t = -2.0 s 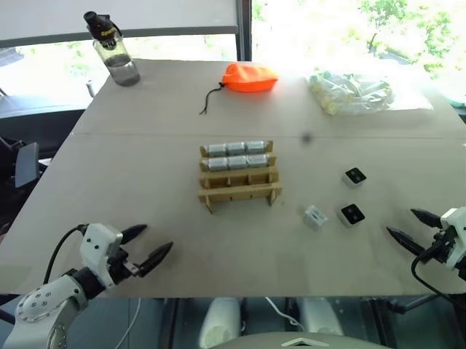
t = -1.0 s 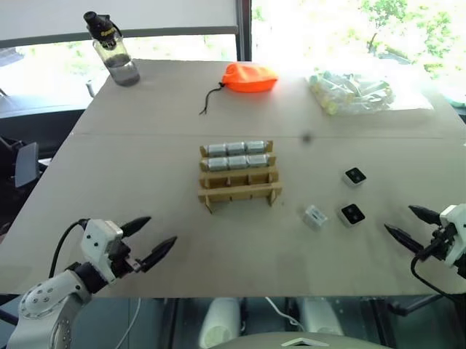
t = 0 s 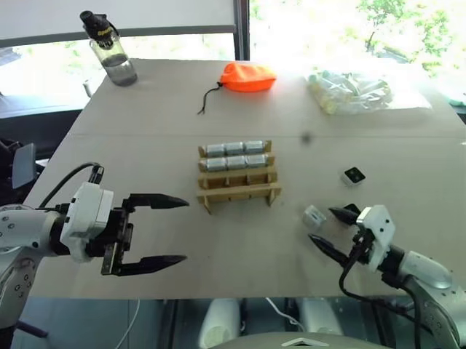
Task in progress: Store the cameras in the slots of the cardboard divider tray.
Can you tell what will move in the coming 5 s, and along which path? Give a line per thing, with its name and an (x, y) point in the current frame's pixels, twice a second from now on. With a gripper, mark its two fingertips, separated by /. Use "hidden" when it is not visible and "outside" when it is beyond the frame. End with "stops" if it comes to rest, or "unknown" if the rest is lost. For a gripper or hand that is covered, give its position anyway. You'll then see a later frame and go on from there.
small silver cube camera: (315, 217) (314, 216) (287, 190) (227, 175) (204, 174) (202, 174) (204, 178) (206, 182) stops
small silver cube camera: (354, 177) (354, 177) (349, 175) hidden (346, 174) (343, 173) (344, 173) (344, 174) hidden (347, 174) (346, 174)
left gripper: (189, 204)/(187, 257) (185, 207)/(184, 259) (172, 198)/(182, 241) (130, 196)/(149, 235) (119, 209)/(142, 246) (116, 206)/(140, 242) (117, 204)/(141, 241) (118, 203)/(142, 239) (145, 194)/(163, 233) (187, 183)/(192, 226) (202, 177)/(198, 220)
right gripper: (328, 209)/(307, 234) (319, 212)/(309, 222) (289, 183)/(285, 197) (231, 167)/(232, 182) (207, 165)/(208, 181) (205, 167)/(208, 182) (204, 160)/(209, 185) (202, 154)/(209, 187) (257, 160)/(255, 193) (333, 184)/(317, 209) (358, 204)/(333, 222)

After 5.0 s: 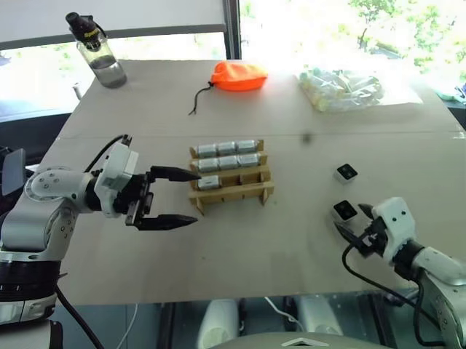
small silver cube camera: (344, 212) (344, 212) (318, 187) (265, 169) (253, 173) (243, 176) (237, 167) (237, 167) (234, 169) (223, 164) (233, 166)
left gripper: (202, 177)/(198, 220) (197, 183)/(194, 225) (211, 165)/(213, 203) (237, 158)/(240, 186) (242, 164)/(244, 181) (246, 168)/(248, 177) (240, 157)/(244, 179) (243, 162)/(245, 174) (240, 163)/(244, 174) (225, 158)/(233, 171) (234, 160)/(243, 173)
right gripper: (358, 204)/(333, 222) (352, 208)/(334, 217) (323, 180)/(310, 196) (262, 156)/(264, 180) (248, 159)/(253, 182) (237, 161)/(243, 184) (233, 154)/(238, 178) (233, 155)/(239, 180) (248, 162)/(254, 193) (317, 188)/(306, 221) (332, 195)/(320, 228)

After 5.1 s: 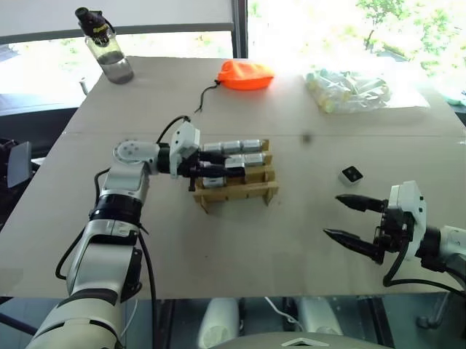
small silver cube camera: (234, 167) (233, 176) (234, 178) (232, 178) (231, 178) (231, 179) stops
small silver cube camera: (350, 177) (350, 177) (350, 176) (347, 177) (351, 175) (354, 172) (358, 168) (313, 170) (268, 172) (251, 173) (248, 175)
left gripper: (236, 160)/(245, 173) (234, 170)/(242, 185) (230, 167)/(230, 198) (213, 166)/(211, 208) (205, 164)/(206, 207) (198, 163)/(201, 206) (191, 161)/(196, 204) (183, 166)/(191, 208) (174, 171)/(187, 212) (167, 174)/(183, 215) (166, 177)/(184, 217)
right gripper: (335, 197)/(323, 230) (337, 193)/(324, 226) (343, 188)/(328, 217) (352, 172)/(334, 185) (356, 169)/(339, 180) (359, 166)/(343, 176) (364, 164)/(350, 170) (317, 163)/(310, 174) (271, 163)/(269, 178) (253, 163)/(254, 181) (248, 163)/(253, 186)

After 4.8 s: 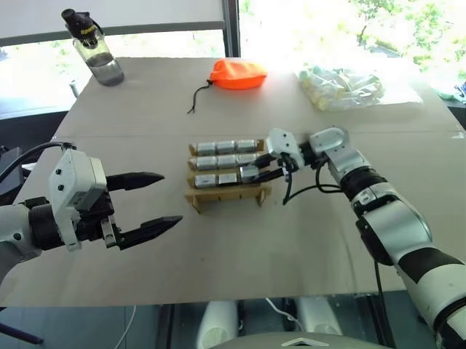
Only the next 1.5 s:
left gripper: (165, 177)/(183, 217) (167, 177)/(186, 217) (177, 197)/(201, 225) (183, 209)/(210, 229)
right gripper: (250, 164)/(252, 181) (245, 163)/(254, 194) (306, 183)/(300, 210) (343, 196)/(328, 220)

